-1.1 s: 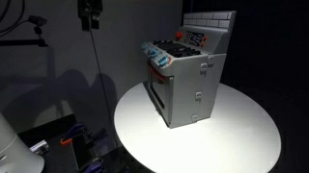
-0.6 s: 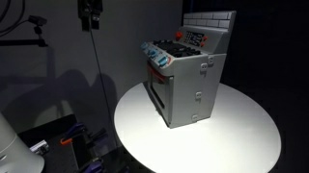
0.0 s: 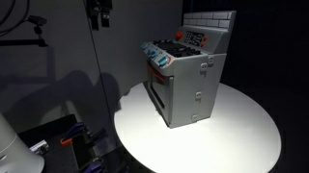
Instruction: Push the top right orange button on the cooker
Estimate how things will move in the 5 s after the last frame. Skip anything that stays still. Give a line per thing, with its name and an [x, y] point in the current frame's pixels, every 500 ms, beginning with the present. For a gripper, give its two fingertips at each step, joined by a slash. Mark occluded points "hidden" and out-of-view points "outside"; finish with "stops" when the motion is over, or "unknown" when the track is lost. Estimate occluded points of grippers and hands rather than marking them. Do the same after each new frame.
gripper: [105, 27]/[96, 31] [123, 19]/[114, 25] [141, 15]/[133, 23] [146, 16]/[138, 24] [147, 18]/[139, 25] [157, 20]/[150, 24] [169, 25]/[162, 27] [179, 34]/[173, 33] [188, 39]/[182, 37] [187, 40]/[181, 38] [192, 40]/[186, 38]

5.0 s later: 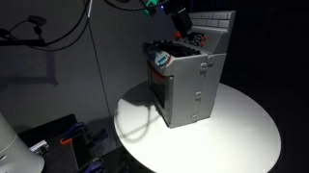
gripper: [192, 40]/[186, 38] [200, 40]/[193, 37] [204, 40]/[197, 37] [207, 40]/[200, 38] [209, 41]/[202, 38] [210, 41]/[203, 39] [211, 41]/[204, 39] [212, 41]/[204, 38] [208, 38]/[201, 35] [192, 34]/[185, 31] [175, 29]/[167, 26]

